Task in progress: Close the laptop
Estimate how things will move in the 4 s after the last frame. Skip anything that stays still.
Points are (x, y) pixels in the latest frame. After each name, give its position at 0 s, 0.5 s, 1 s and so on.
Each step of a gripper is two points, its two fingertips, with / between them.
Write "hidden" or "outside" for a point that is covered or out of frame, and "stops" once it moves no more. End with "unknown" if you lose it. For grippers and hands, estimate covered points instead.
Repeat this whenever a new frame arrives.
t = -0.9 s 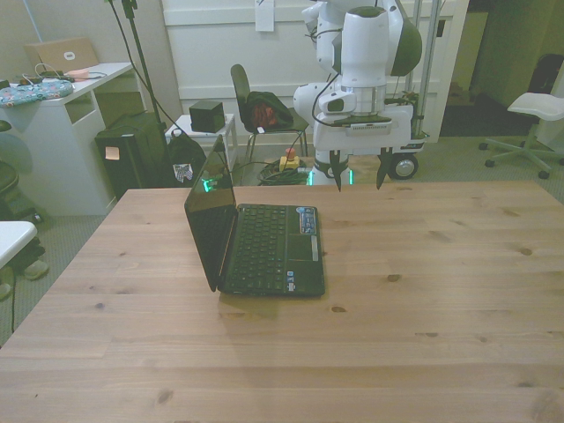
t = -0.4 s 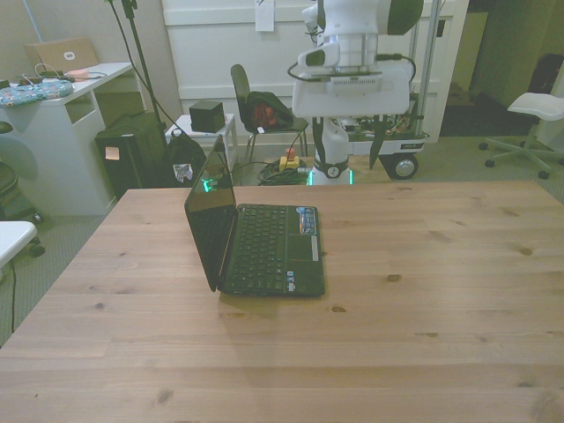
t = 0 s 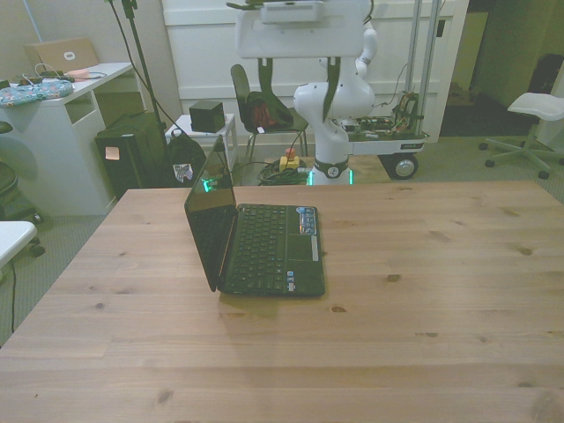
black laptop: (252, 236) (252, 236) (252, 236) (252, 236) (252, 236) (252, 236) (252, 236) (261, 242) (270, 248)
robot gripper: (272, 122)/(323, 122) (182, 98)/(219, 100) (162, 137)/(195, 139) (148, 169)/(176, 172) (159, 175)/(176, 176) (171, 180)/(177, 180) (183, 182)/(188, 182) (232, 206)/(236, 206) (280, 229)/(284, 229)

